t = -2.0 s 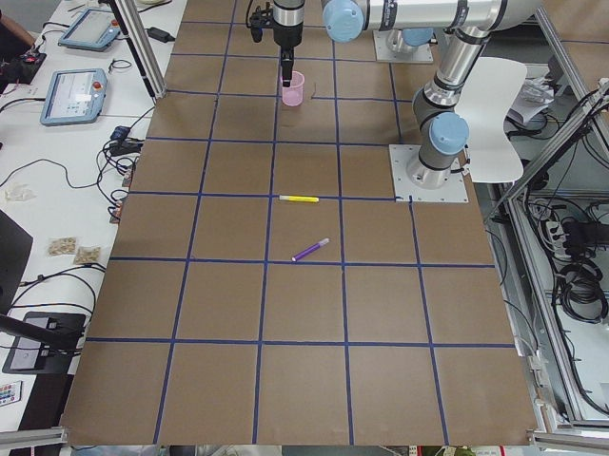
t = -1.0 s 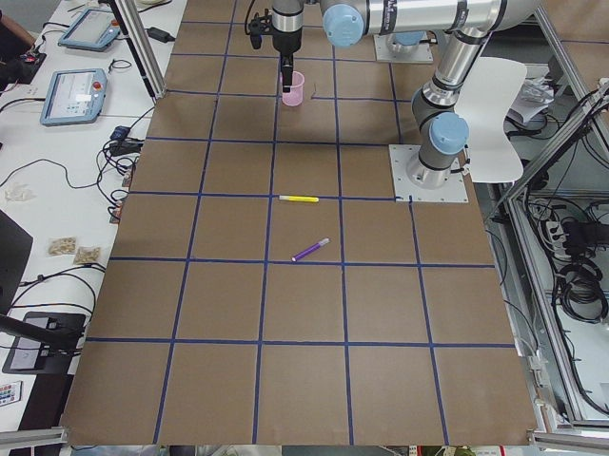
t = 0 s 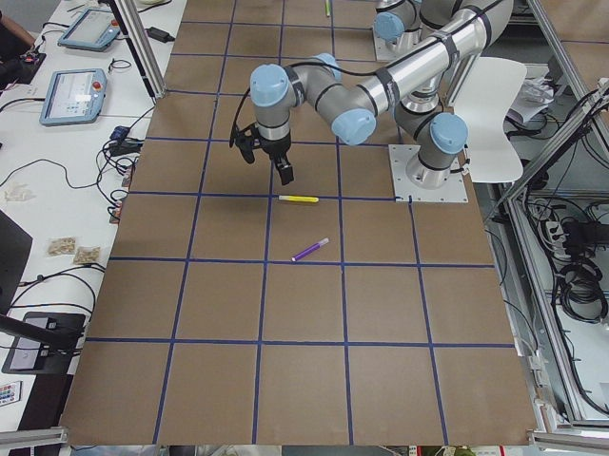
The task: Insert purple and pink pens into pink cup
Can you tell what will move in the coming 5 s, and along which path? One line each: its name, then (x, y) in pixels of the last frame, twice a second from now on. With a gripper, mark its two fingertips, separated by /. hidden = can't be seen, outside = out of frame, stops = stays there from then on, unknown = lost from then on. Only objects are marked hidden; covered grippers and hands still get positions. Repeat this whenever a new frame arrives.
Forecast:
purple pen: (310, 250) (310, 250) (310, 250) (310, 250) (310, 250) (310, 250) (311, 248) (311, 246) (291, 220) (269, 192) (250, 162)
left gripper: (285, 184)/(289, 179) (291, 228)/(298, 222) (295, 252)/(302, 245) (299, 264)/(305, 257) (299, 266)/(305, 260) (299, 264)/(304, 259) (300, 262)/(304, 258) (301, 261)/(304, 258) (278, 231)/(281, 227) (253, 198)/(255, 194) (232, 164)/(233, 160)
right gripper: outside outside outside outside outside outside outside (265, 50)/(264, 46) (270, 54)/(269, 49) (277, 58)/(275, 54) (282, 62)/(280, 57)

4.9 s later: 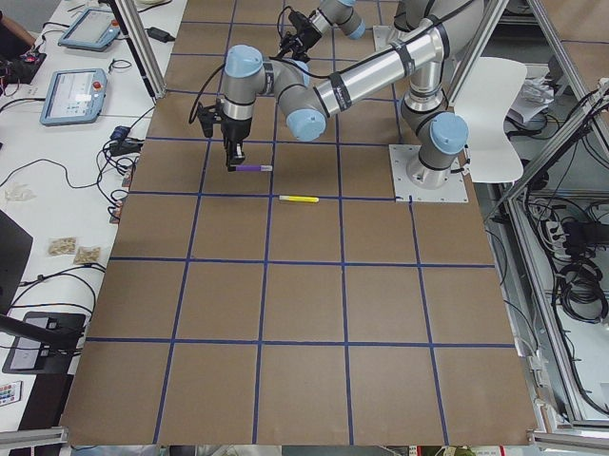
purple pen: (250, 168) (249, 131) (254, 105) (262, 85) (270, 69) (276, 72) (282, 77) (287, 83) (290, 86) stops
left gripper: (232, 171)/(233, 166) (231, 133)/(232, 129) (238, 106)/(239, 102) (248, 84)/(249, 80) (258, 67)/(259, 63) (264, 69)/(265, 65) (268, 71)/(266, 66) (272, 74)/(268, 67) (273, 78)/(269, 69) (269, 82)/(266, 75) (265, 86)/(264, 80)

